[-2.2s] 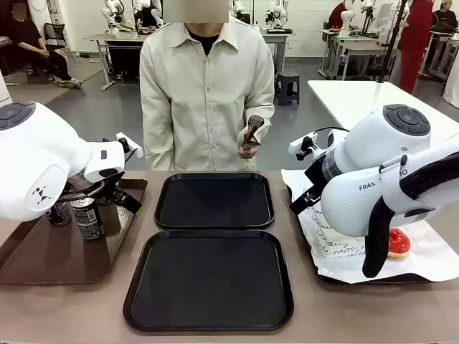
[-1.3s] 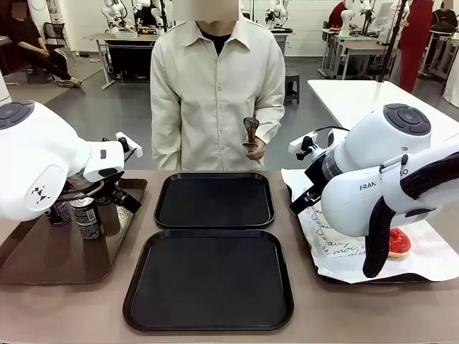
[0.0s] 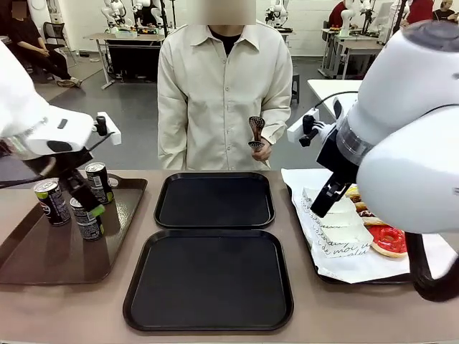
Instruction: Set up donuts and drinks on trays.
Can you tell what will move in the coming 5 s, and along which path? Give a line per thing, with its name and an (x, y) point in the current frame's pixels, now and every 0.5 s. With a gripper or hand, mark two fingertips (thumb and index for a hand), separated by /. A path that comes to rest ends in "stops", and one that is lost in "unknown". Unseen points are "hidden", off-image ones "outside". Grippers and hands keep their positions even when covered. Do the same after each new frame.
metal tongs: (257, 138) (257, 138) (256, 138) (256, 138) (256, 137) (269, 137) (319, 145) (387, 159) (387, 163) (359, 147) (333, 143)
yellow glazed donut: (361, 193) (361, 193) (361, 193) (361, 193) (361, 193) (361, 193) (361, 193) (361, 193) (359, 186) (358, 149) (339, 135)
white paper box with script: (325, 200) (325, 200) (325, 200) (325, 200) (325, 200) (325, 200) (325, 200) (325, 200) (325, 200) (325, 200) (311, 192)
hand on the left: outside outside outside outside outside outside outside outside outside (246, 153)/(249, 160) (289, 174)/(293, 182)
hand on the right: (257, 143)/(253, 153) (256, 142)/(253, 152) (256, 142)/(252, 152) (256, 142)/(252, 152) (256, 141)/(252, 152) (273, 140)/(269, 151) (322, 142)/(325, 154) (386, 147)/(399, 159) (387, 149)/(397, 159) (358, 144)/(363, 153) (327, 145)/(328, 154)
robot's left gripper: (100, 212)/(82, 188) (91, 212)/(74, 187) (80, 186)/(66, 186) (4, 147)/(4, 170) outside outside stops
robot's right gripper: (341, 185)/(318, 212) (344, 185)/(320, 215) (348, 176)/(327, 183) (435, 190)/(429, 176) outside outside stops

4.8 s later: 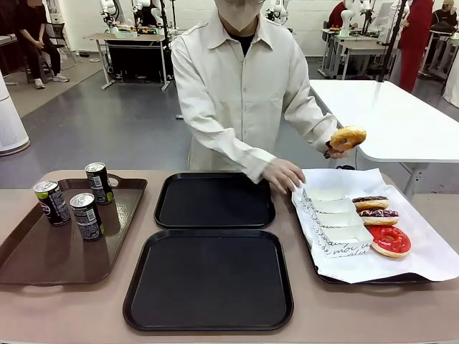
metal tongs: (339, 145) (325, 140) (295, 141) (261, 143) (259, 132) (277, 129) (272, 129) (257, 130) (255, 130) (284, 141) (381, 158)
yellow glazed donut: (348, 138) (327, 131) (283, 138) (234, 148) (224, 164) (241, 196) (244, 203) stops
white paper box with script: (325, 200) (291, 180) (258, 172) (226, 166) (225, 178) (241, 204) (245, 209) stops
hand on the left: (299, 176)/(305, 182) (273, 170)/(275, 182) (243, 162)/(244, 175) (211, 154)/(213, 166) (208, 165)/(210, 174) (226, 193)/(225, 201) (203, 164)/(200, 171) outside outside outside outside
hand on the right: (331, 146)/(333, 156) (322, 144)/(320, 153) (297, 141)/(293, 150) (268, 138)/(263, 148) (267, 136)/(262, 146) (275, 136)/(274, 146) (268, 138)/(267, 148) (252, 140)/(251, 150) (250, 140)/(250, 150) (291, 142)/(294, 156) (381, 145)/(396, 155)
robot's left gripper: outside outside outside (67, 179)/(34, 176) (90, 191)/(55, 189) (91, 189)/(56, 187) (96, 202)/(59, 200) (101, 205)/(64, 205) (104, 207)/(68, 209) (96, 214)/(75, 214) (92, 215)/(78, 215)

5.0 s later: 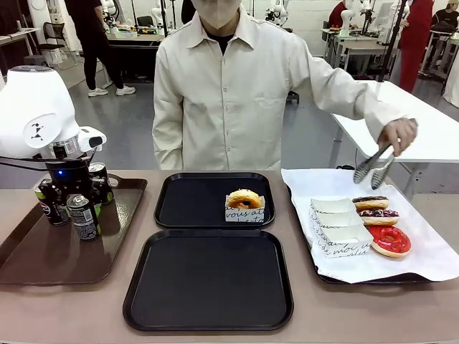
black soda can: (84, 218) (83, 191) (70, 167) (87, 158) (125, 158) (163, 158) (168, 167) (113, 197) (153, 183) (185, 180) (157, 198)
metal tongs: (381, 158) (397, 171) (383, 157) (365, 148) (343, 144) (322, 139) (301, 133) (246, 126) (243, 129) (269, 120) (279, 116)
chocolate glazed donut: (370, 204) (369, 205) (368, 177) (358, 158) (343, 146) (328, 133) (293, 126) (219, 120) (212, 131) (229, 163) (241, 179)
white paper box with script: (333, 212) (333, 212) (333, 212) (331, 209) (327, 203) (323, 198) (218, 157) (207, 149) (210, 146) (231, 172) (242, 185)
hand on the left: outside outside (192, 152)/(191, 159) (219, 160)/(218, 169) (263, 174)/(263, 185) (307, 187)/(307, 201) (204, 147)/(204, 158) (191, 138)/(193, 149) (193, 134)/(194, 145) (217, 162)/(217, 172) (228, 174)/(225, 185)
hand on the right: (381, 145)/(396, 155) (395, 158)/(407, 174) (384, 146)/(394, 156) (365, 141)/(373, 150) (341, 142)/(345, 151) (316, 143)/(318, 152) (301, 141)/(300, 150) (263, 124)/(258, 133) (255, 125)/(252, 133) (272, 125)/(270, 133) (280, 122)/(278, 131)
robot's left gripper: (92, 215)/(78, 215) (97, 186)/(74, 188) (77, 152)/(52, 155) (78, 152)/(54, 155) (115, 159)/(91, 159) (177, 156)/(156, 154) (177, 168)/(156, 164) (128, 198)/(108, 188) (167, 182)/(146, 175) (201, 177)/(182, 173) (174, 199)/(154, 192)

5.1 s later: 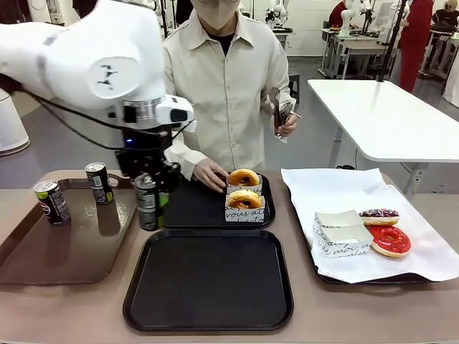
black soda can: (149, 203) (159, 198) (183, 191) (187, 190) (186, 193) (184, 196) stops
metal tongs: (280, 115) (267, 118) (260, 119) (281, 131) (326, 157) (370, 182) (381, 184) (339, 163) (312, 150) (312, 145) (315, 142)
dark sprinkled donut: (378, 218) (378, 218) (378, 218) (378, 218) (378, 219) (378, 219) (374, 205) (342, 169) (320, 147) (320, 140) (325, 136)
hand on the left: (229, 176)/(226, 186) (196, 148)/(192, 154) outside outside outside outside outside outside (200, 155)/(199, 163) (244, 144)/(245, 151) (301, 180)/(300, 188)
hand on the right: (280, 122)/(279, 130) (267, 126)/(265, 134) (261, 128)/(258, 136) (279, 136)/(280, 145) (321, 155)/(328, 163) (363, 174)/(376, 182) (374, 175)/(387, 181) (332, 160)/(341, 166) (305, 151)/(312, 157) (304, 147)/(311, 154) (305, 145)/(312, 153)
robot's left gripper: (163, 203)/(143, 195) (171, 199)/(152, 193) (197, 188)/(178, 185) (197, 191)/(179, 188) (198, 195)/(173, 189) (199, 185)/(170, 179) (193, 167)/(161, 162) (194, 168)/(162, 162) (166, 157)/(134, 155) (98, 155)/(63, 155) (70, 157)/(31, 158)

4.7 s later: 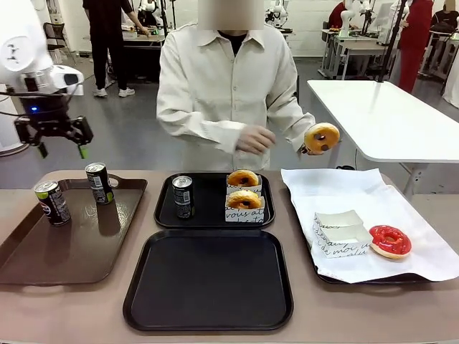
black soda can: (53, 204) (53, 204) (53, 204) (53, 204) (53, 204) (53, 204) (53, 204) (53, 204) (53, 204) (52, 204) (34, 186)
metal tongs: (313, 143) (317, 142) (299, 135) (281, 128) (255, 122) (251, 122) (272, 118) (283, 121) (289, 125) (279, 126) (264, 127)
dark sprinkled donut: (321, 138) (328, 135) (300, 127) (272, 119) (228, 121) (216, 130) (215, 119) (234, 193) (251, 279) (245, 290) (245, 290)
white paper box with script: (339, 226) (339, 226) (280, 188) (222, 150) (214, 142) (216, 142) (215, 131) (232, 207) (249, 292) (246, 297) (246, 297)
hand on the left: (273, 136)/(275, 143) (321, 209)/(317, 218) (264, 173)/(262, 184) (208, 137)/(207, 149) (200, 129)/(200, 141) (201, 129)/(201, 140) (198, 122)/(199, 131) (213, 193)/(213, 205) (228, 273)/(227, 290) (203, 177)/(206, 188) (166, 140)/(169, 147)
hand on the right: (304, 146)/(311, 153) (306, 144)/(313, 152) (294, 139)/(297, 147) (282, 134)/(281, 142) (266, 121)/(264, 130) (258, 116)/(258, 125) (270, 124)/(268, 133) (276, 127)/(273, 137) (279, 128)/(276, 139) (273, 132)/(270, 142) (259, 136)/(256, 144)
robot's left gripper: (81, 157)/(43, 158) (70, 158)/(32, 159) (71, 158)/(32, 159) (62, 171)/(25, 170) (59, 187)/(24, 187) (67, 198)/(33, 197) (72, 197)/(38, 199) (69, 198)/(38, 200) (66, 199)/(45, 200) (64, 199)/(44, 200) (53, 187)/(32, 186)

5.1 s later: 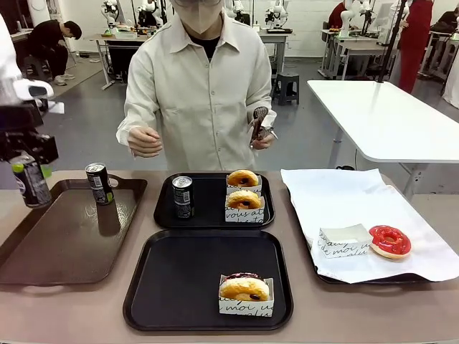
black soda can: (30, 182) (14, 161) (16, 165) (51, 172) (79, 204) (78, 205) (123, 223) (156, 238) (158, 244) (136, 245) (115, 246)
metal tongs: (261, 128) (259, 128) (301, 148) (373, 199) (384, 215) (382, 201) (353, 164) (337, 146) (322, 141) (292, 132) (262, 123)
red glazed donut: (389, 242) (389, 242) (389, 242) (389, 242) (390, 243) (388, 223) (359, 178) (341, 155) (320, 150) (277, 144) (234, 138)
white paper box with script: (345, 242) (345, 242) (345, 242) (345, 242) (345, 242) (345, 242) (345, 242) (339, 229) (317, 207) (276, 182) (236, 157)
hand on the left: (158, 137)/(161, 144) (155, 137)/(157, 143) (161, 139)/(164, 146) (174, 133)/(176, 140) (171, 132)/(173, 139) (194, 122)/(194, 130) (288, 193)/(291, 202) (327, 221)/(330, 232) (304, 203)/(305, 214) (262, 177)/(264, 188) (220, 151)/(222, 161)
hand on the right: (256, 136)/(253, 145) (255, 136)/(253, 145) (291, 145)/(297, 152) (351, 180)/(364, 187) (368, 201)/(380, 204) (365, 189)/(377, 191) (339, 156)/(350, 160) (323, 138)/(335, 144) (312, 134)/(323, 140) (292, 127)/(299, 135) (271, 121)/(276, 130)
robot's left gripper: (47, 180)/(27, 179) (31, 157)/(9, 155) (32, 161)/(10, 159) (67, 169)/(48, 166) (97, 204)/(81, 194) (96, 206)/(80, 196) (132, 219)/(117, 208) (177, 241)/(162, 229) (158, 243)/(145, 230) (94, 253)/(86, 237) (109, 251)/(101, 235)

